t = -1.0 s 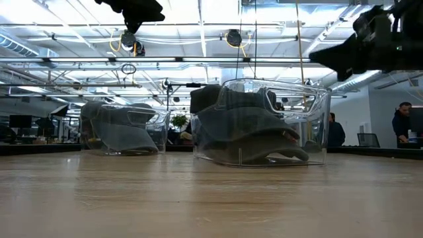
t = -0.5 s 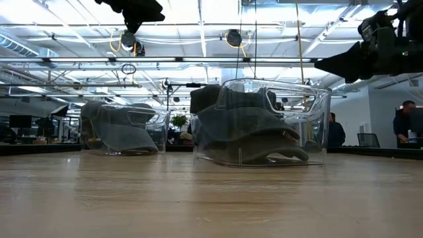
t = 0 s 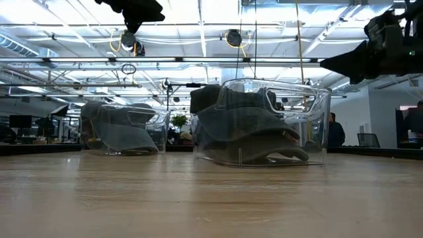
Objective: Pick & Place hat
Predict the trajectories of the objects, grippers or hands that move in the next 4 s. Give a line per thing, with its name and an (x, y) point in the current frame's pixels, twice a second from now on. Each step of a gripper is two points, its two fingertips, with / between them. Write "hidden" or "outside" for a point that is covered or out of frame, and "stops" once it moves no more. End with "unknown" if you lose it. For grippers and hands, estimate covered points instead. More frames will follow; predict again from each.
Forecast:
robot's left gripper: (164, 19)/(162, 10) (164, 19)/(162, 10) (164, 19)/(162, 10) (164, 19)/(162, 10) (164, 19)/(162, 10) (146, 30)/(142, 22) (105, 52)/(98, 45) (106, 60)/(98, 54) (106, 58)/(98, 53)

